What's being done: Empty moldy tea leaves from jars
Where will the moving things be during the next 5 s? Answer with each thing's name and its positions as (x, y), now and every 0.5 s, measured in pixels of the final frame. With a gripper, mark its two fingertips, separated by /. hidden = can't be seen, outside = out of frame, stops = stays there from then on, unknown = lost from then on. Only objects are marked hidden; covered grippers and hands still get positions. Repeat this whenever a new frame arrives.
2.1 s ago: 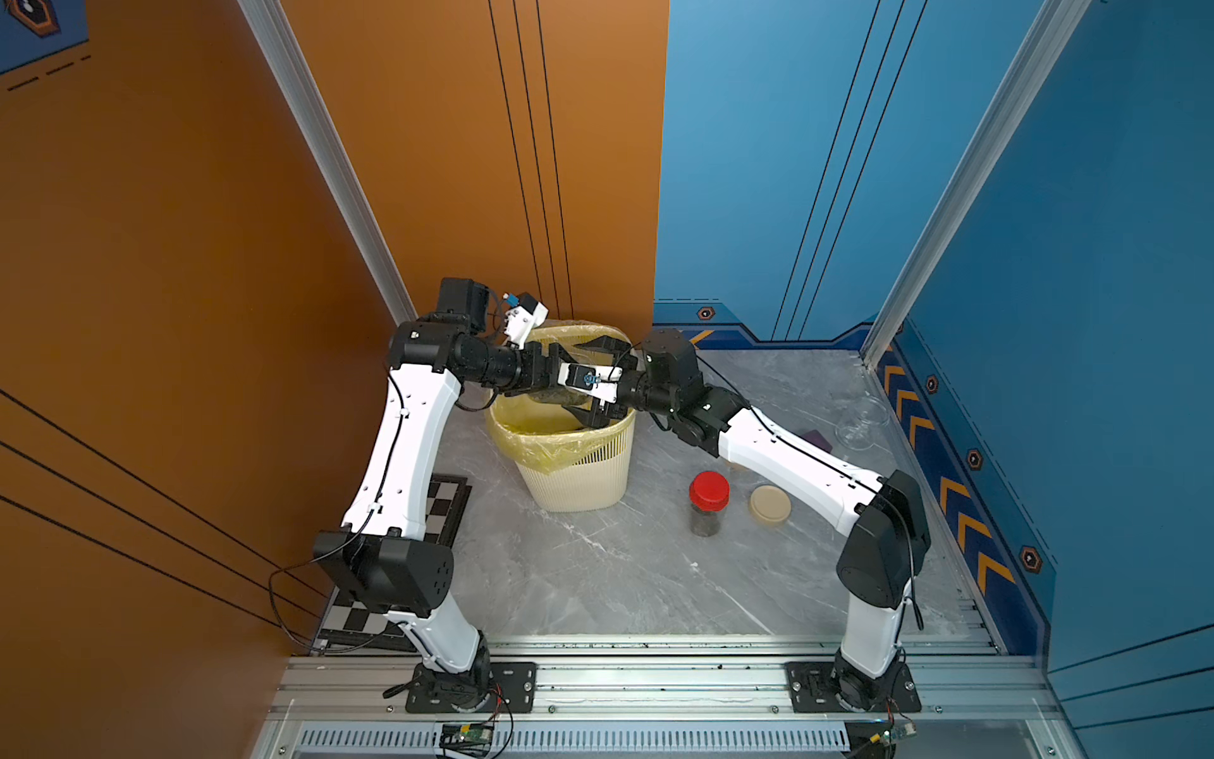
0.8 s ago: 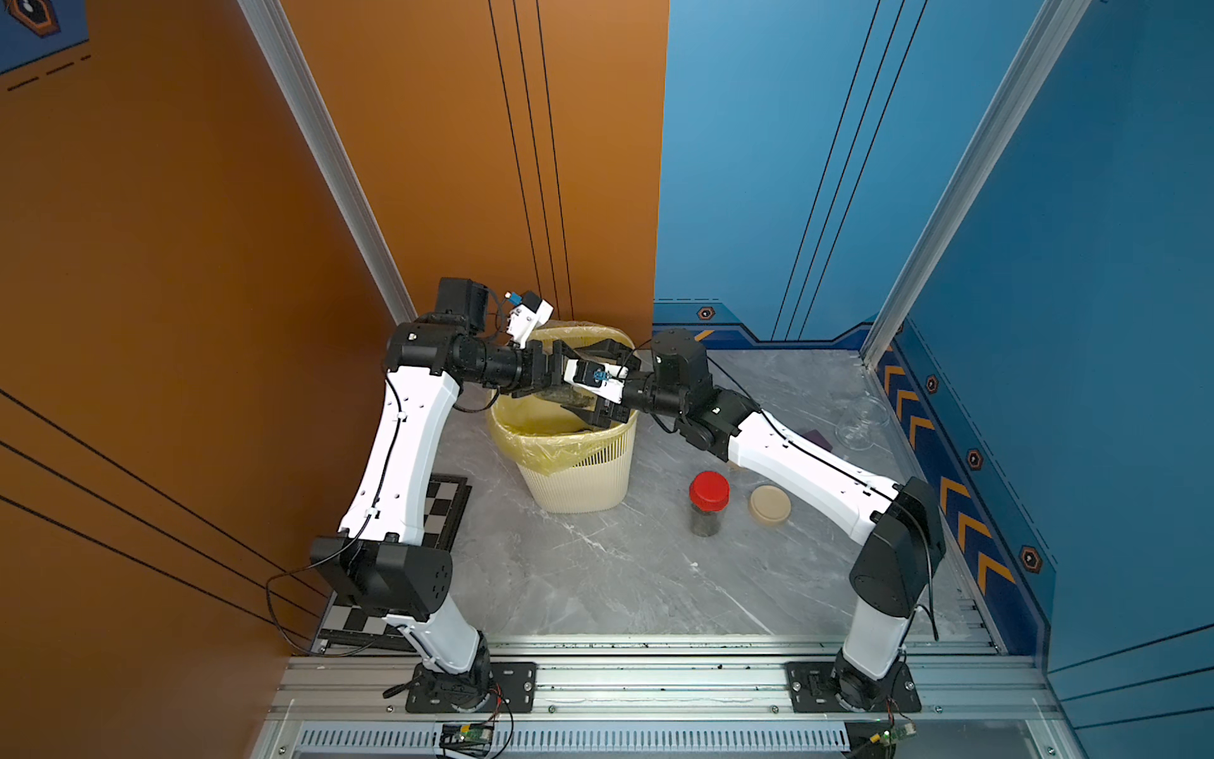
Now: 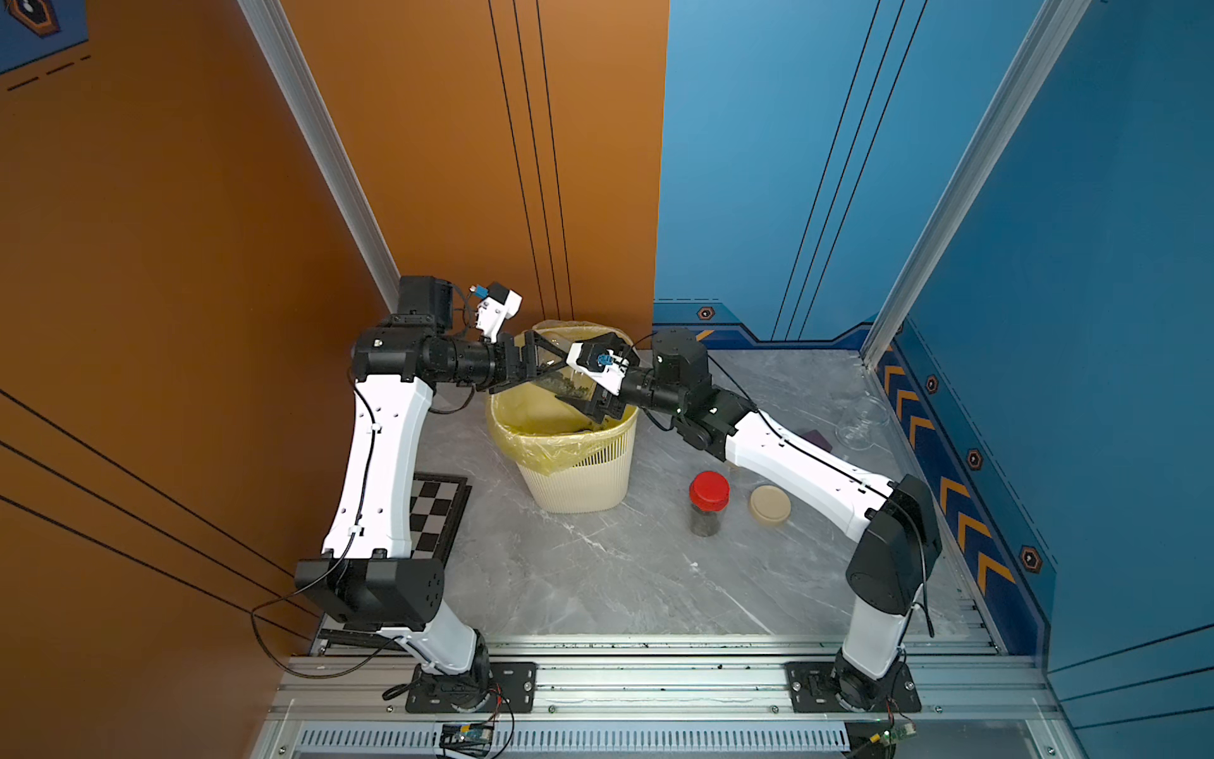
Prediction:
clear lidless jar: (569, 376) (565, 362) (566, 351) (567, 341) (568, 335) (570, 337) (568, 342) (584, 343) (594, 361) (582, 360) (552, 342)
robot's left gripper: (537, 373)/(569, 360) (537, 373)/(570, 362) (539, 363)/(577, 359) (545, 346)/(583, 344) (555, 332)/(587, 326) (562, 330)/(588, 324) (546, 338)/(576, 331) (565, 334)/(607, 346) (570, 345)/(611, 372) (543, 340)/(588, 365) (514, 328)/(554, 328)
robot's right gripper: (558, 393)/(576, 345) (554, 384)/(577, 340) (551, 373)/(577, 334) (555, 358)/(583, 324) (557, 360)/(584, 329) (558, 360)/(586, 329) (557, 369)/(588, 332) (579, 382)/(610, 343) (610, 389)/(643, 352) (620, 389)/(653, 353) (624, 388)/(657, 351)

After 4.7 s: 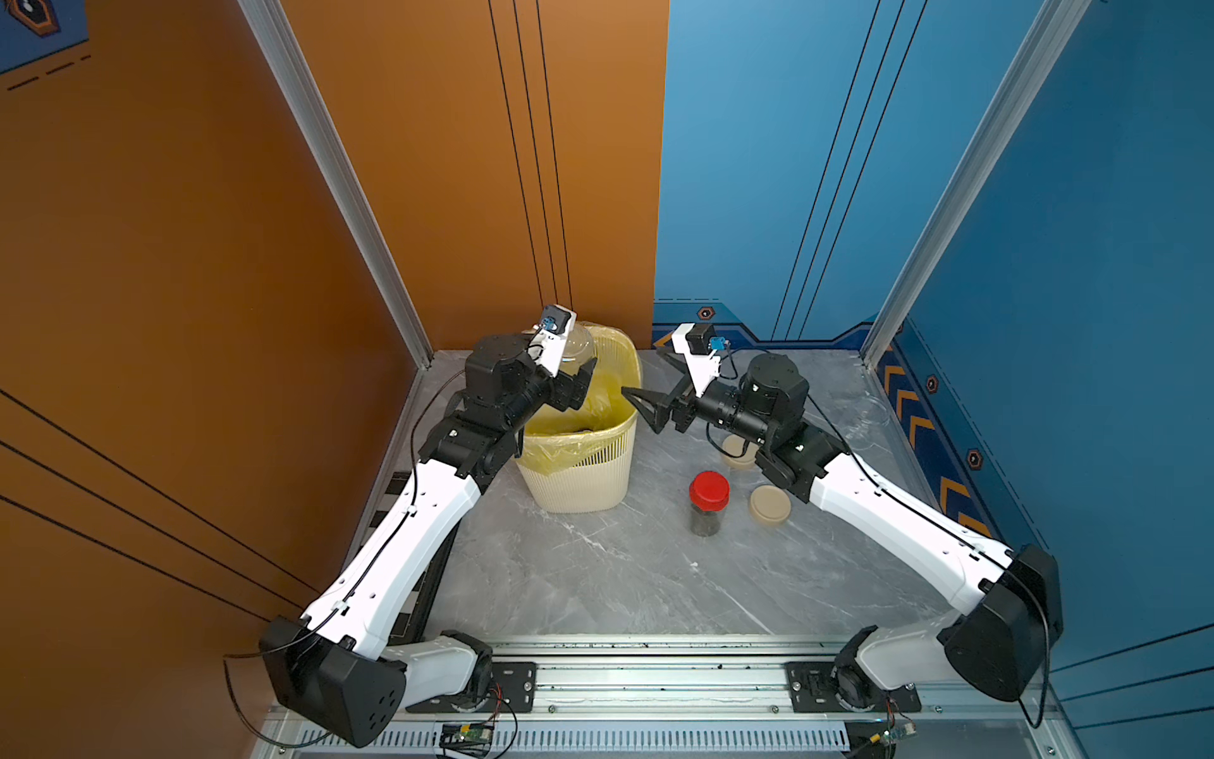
clear lidless jar: (575, 355) (537, 334) (524, 332) (539, 334) (599, 353) (557, 339) (547, 335) (561, 339) (568, 343) stops
robot's left gripper: (545, 336)/(591, 359) (527, 331)/(560, 324) (512, 330)/(535, 312) (522, 330)/(554, 317) (573, 333)/(618, 361) (497, 314)/(546, 321) (534, 333)/(566, 310) (546, 347)/(561, 310) (549, 349)/(559, 310) (560, 356)/(565, 316) (567, 357)/(571, 317)
robot's right gripper: (624, 389)/(657, 352) (624, 389)/(657, 352) (624, 389)/(657, 353) (624, 389)/(657, 353) (626, 394)/(660, 358) (631, 393)/(664, 358) (615, 391)/(647, 353) (555, 375)/(587, 331) (548, 368)/(584, 327) stops

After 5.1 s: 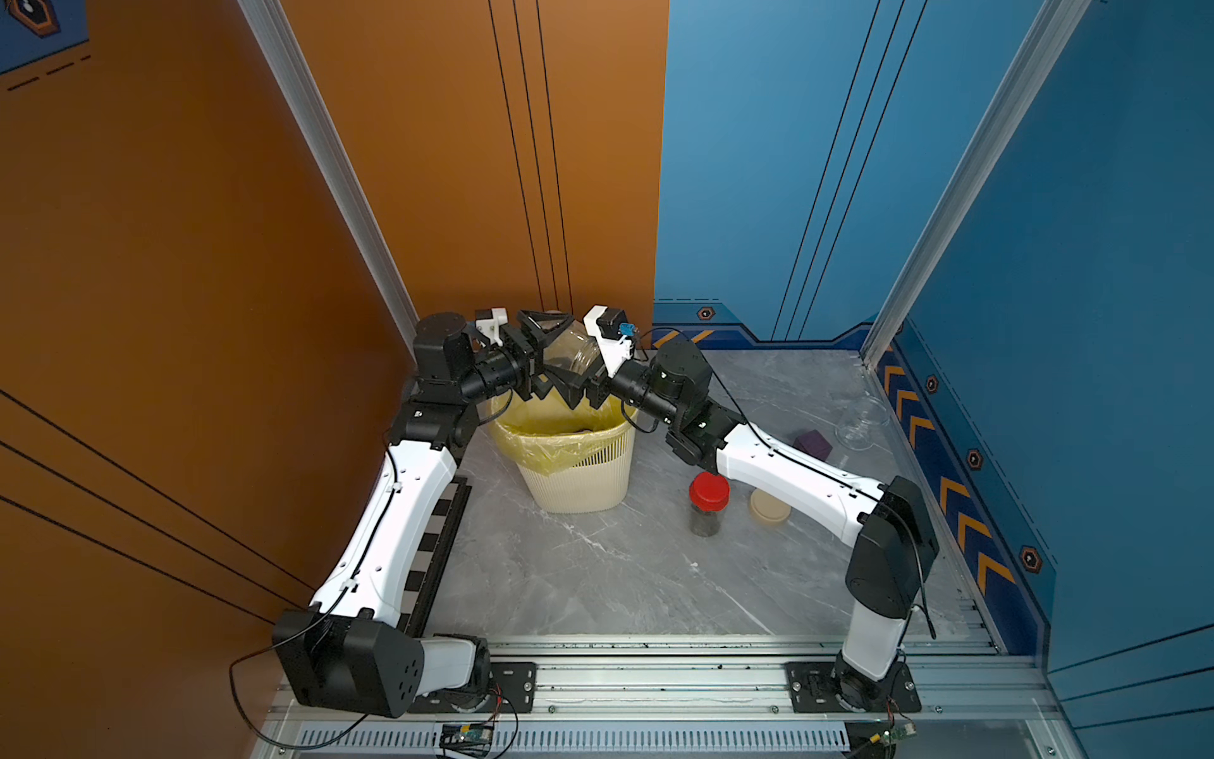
clear lidless jar: (571, 349) (571, 351) (571, 342) (599, 328) (663, 361) (726, 394) (765, 411) stops
robot's left gripper: (569, 358)/(572, 318) (571, 359)/(573, 315) (560, 352)/(561, 307) (550, 345)/(551, 302) (545, 343)/(548, 302) (528, 341)/(558, 317) (489, 366)/(524, 347) (481, 409)/(519, 394) (487, 423)/(524, 410) stops
robot's right gripper: (540, 364)/(577, 324) (544, 360)/(576, 326) (550, 359)/(580, 324) (580, 343)/(612, 313) (692, 322)/(729, 304) (737, 368)/(774, 362) (750, 410)/(788, 409) stops

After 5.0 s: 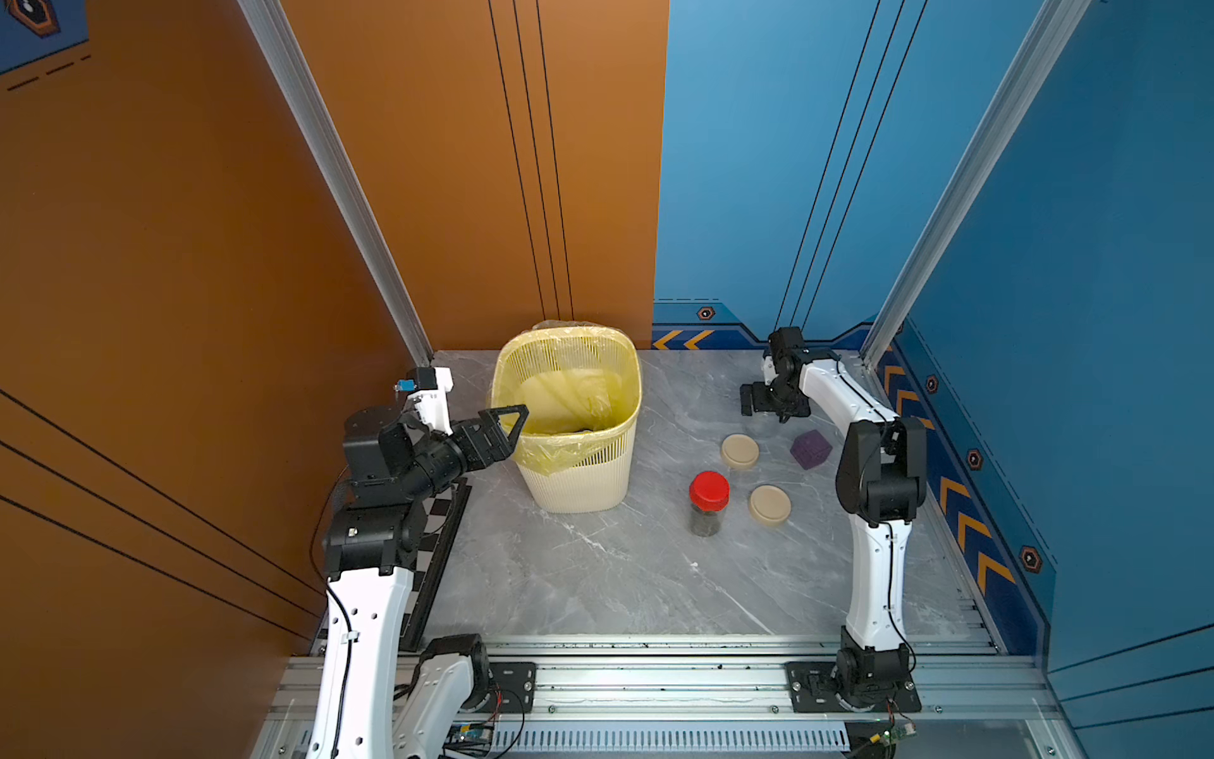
robot's left gripper: (488, 421)/(525, 410) (484, 426)/(524, 419) (495, 461)/(535, 451) (492, 515)/(533, 501) (510, 530)/(551, 519) (530, 533)/(571, 530) (543, 541)/(588, 549) (542, 538)/(588, 546) (541, 537)/(587, 545) (538, 535)/(584, 544) (534, 529)/(581, 539)
robot's right gripper: (744, 411)/(785, 412) (753, 393)/(796, 398) (733, 380)/(780, 385) (718, 422)/(767, 422) (689, 467)/(735, 457) (688, 484)/(733, 469) (685, 498)/(727, 480) (686, 507)/(725, 490) stops

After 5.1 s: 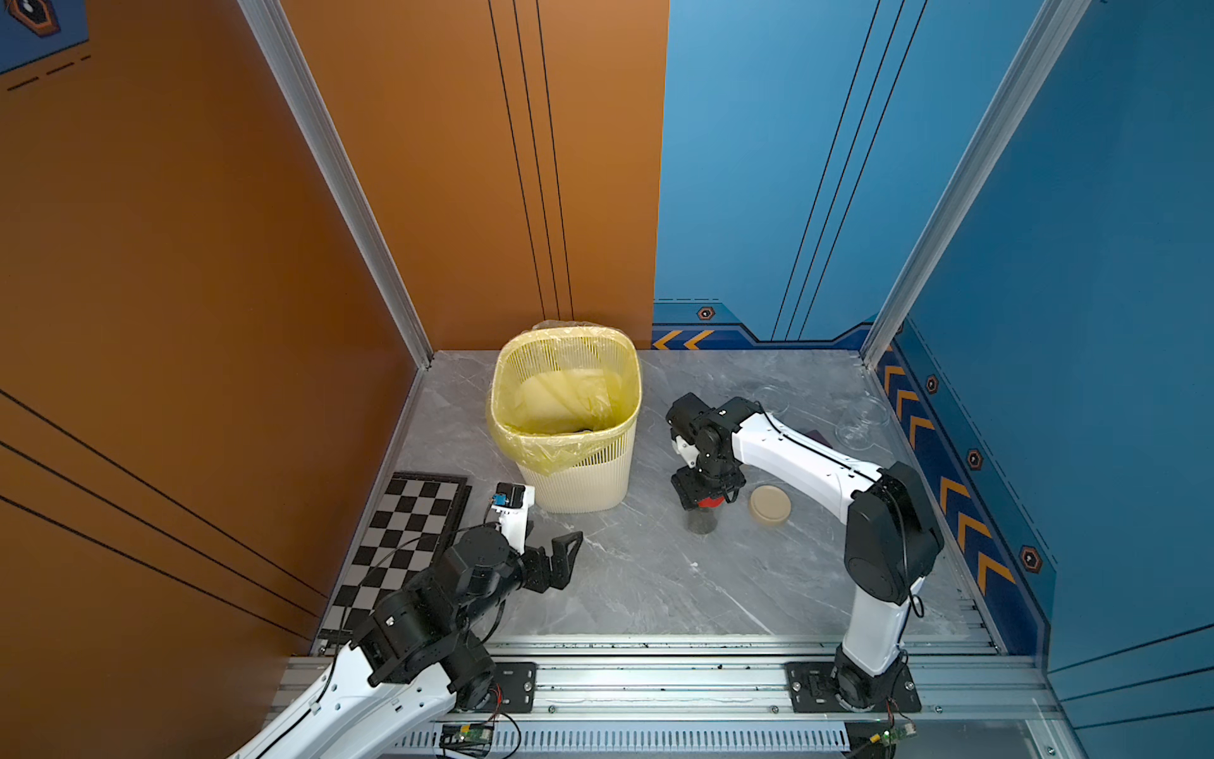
jar of dark tea leaves: (704, 509) (708, 503) (715, 499) (725, 501) (720, 507) (695, 515) (677, 520) (661, 525) (653, 528) stops
red jar lid: (708, 488) (713, 482) (722, 478) (736, 479) (735, 487) (712, 494) (695, 499) (680, 504) (671, 507) stops
robot's left gripper: (534, 525)/(582, 536) (562, 522)/(608, 544) (610, 534)/(653, 571) (644, 521)/(679, 566) (676, 510)/(705, 561) (662, 500)/(695, 549) (646, 504)/(680, 551) (636, 502)/(672, 546) (640, 508)/(668, 544) stops
robot's right gripper: (686, 506)/(717, 492) (687, 507)/(719, 493) (696, 496)/(729, 483) (711, 492)/(745, 481) (709, 498)/(742, 488) (682, 508)/(714, 499) (655, 521)/(686, 509) (641, 524)/(673, 511) (639, 523)/(670, 509) stops

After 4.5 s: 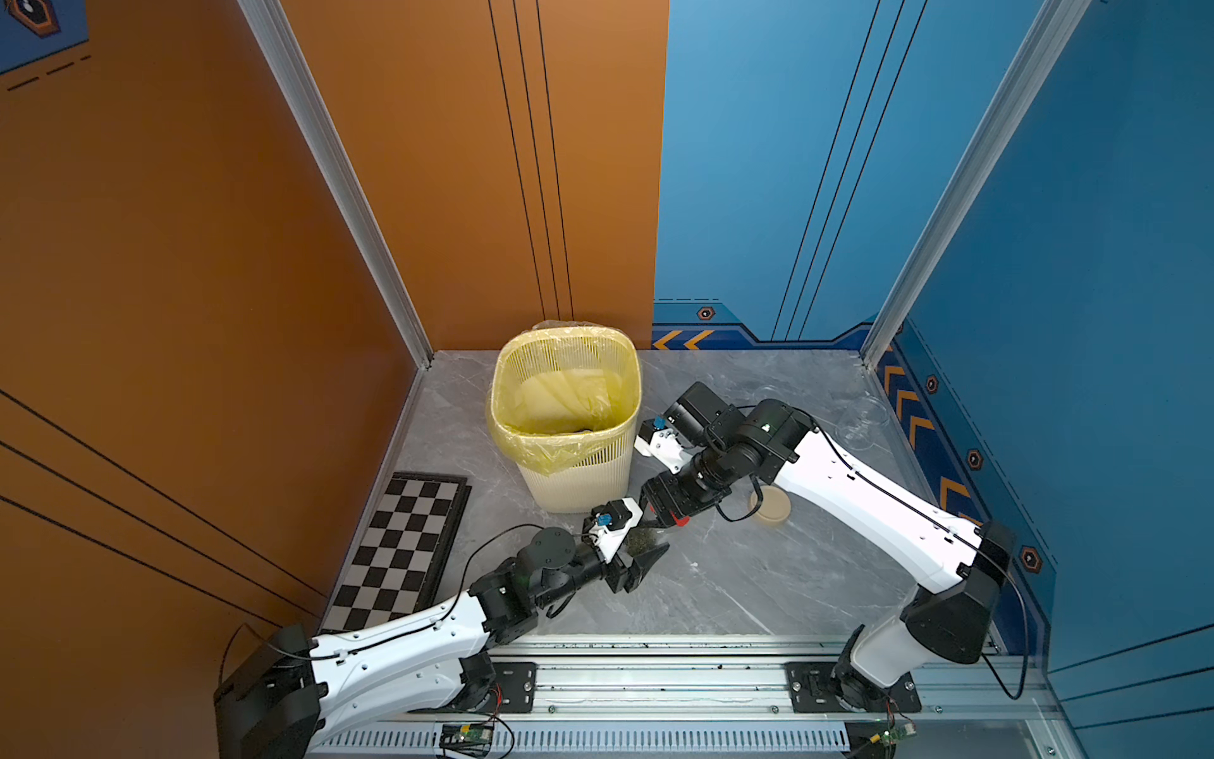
jar of dark tea leaves: (651, 529) (647, 529) (643, 529) (643, 528) (643, 529) (642, 532) (641, 533) (638, 535) (631, 538) stops
robot's left gripper: (640, 509)/(666, 545) (636, 505)/(663, 540) (636, 505)/(663, 540) (636, 507)/(663, 542) (635, 511)/(661, 545) (633, 516)/(659, 550) (633, 517)/(659, 550) (633, 519)/(658, 552) (630, 528)/(652, 561) stops

